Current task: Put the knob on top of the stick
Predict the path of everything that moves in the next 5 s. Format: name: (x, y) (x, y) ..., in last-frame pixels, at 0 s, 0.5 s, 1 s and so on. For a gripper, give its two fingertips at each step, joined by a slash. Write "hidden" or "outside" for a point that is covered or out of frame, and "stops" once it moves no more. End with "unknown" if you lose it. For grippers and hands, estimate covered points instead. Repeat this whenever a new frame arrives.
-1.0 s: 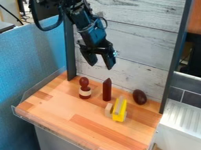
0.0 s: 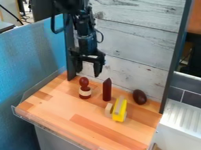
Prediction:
dark red wooden knob with pale band: (85, 89) (85, 89) (85, 89) (87, 87) (89, 85) (90, 82) (99, 81) (109, 81) (113, 87) (115, 90) (117, 92)
black robot gripper: (79, 72)/(96, 76) (75, 73)/(92, 77) (72, 76)/(88, 79) (76, 76)/(89, 79) (79, 76)/(91, 79) (83, 77)/(93, 79) (92, 75)/(102, 78) (100, 75)/(112, 78) (105, 80)/(116, 83) (108, 82)/(118, 86) (110, 84)/(120, 88)

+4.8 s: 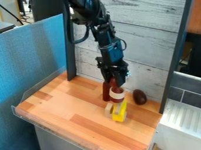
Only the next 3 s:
dark red wooden knob with pale band: (117, 91) (118, 94) (118, 95) (120, 95) stops
black robot gripper: (109, 83)/(119, 86) (111, 85)/(121, 90) (111, 87)/(120, 91) (112, 88)/(122, 92) (112, 88)/(122, 92) (110, 89)/(123, 95) (110, 90)/(124, 98)

